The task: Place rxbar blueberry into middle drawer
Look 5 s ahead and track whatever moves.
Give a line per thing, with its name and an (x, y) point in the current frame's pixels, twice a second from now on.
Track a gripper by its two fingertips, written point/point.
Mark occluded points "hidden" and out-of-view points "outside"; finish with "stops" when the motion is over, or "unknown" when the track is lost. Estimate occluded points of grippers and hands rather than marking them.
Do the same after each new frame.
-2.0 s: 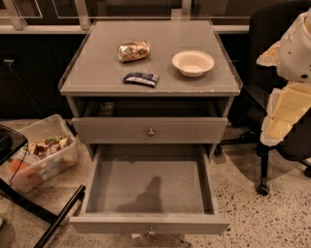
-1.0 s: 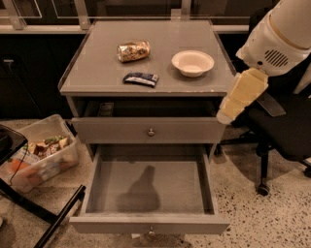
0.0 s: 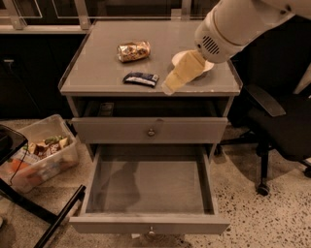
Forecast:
blue rxbar blueberry snack bar: (141, 79) (141, 79) (141, 79) (141, 79) (141, 79) (141, 79) (141, 79) (146, 78) (151, 77) (146, 79) (140, 80)
robot gripper with yellow fingers: (167, 92)/(198, 46) (166, 90)/(200, 46) (151, 86)/(182, 46) (126, 83)/(158, 48) (107, 82)/(137, 50) (102, 83)/(130, 54) (102, 86)/(129, 58) (111, 88)/(137, 62) (120, 89)/(145, 65) (127, 88)/(144, 70) (135, 87)/(143, 75)

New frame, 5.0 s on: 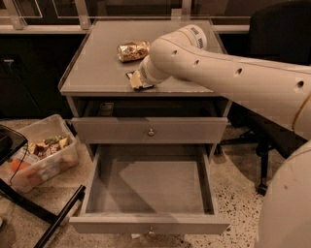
blue rxbar blueberry snack bar: (140, 80) (140, 82) (139, 82) (141, 89) (144, 114) (149, 137) (155, 155) (152, 161) (152, 173) (154, 182) (155, 182)
robot gripper with yellow fingers: (135, 87)/(143, 75) (134, 88)/(140, 78) (134, 89)/(140, 79) (137, 97)/(143, 86) (144, 123)/(149, 112) (150, 146)/(155, 135) (157, 162)/(160, 153) (154, 168)/(157, 159) (153, 179)/(156, 171) (154, 188)/(157, 179) (157, 188)/(160, 177)

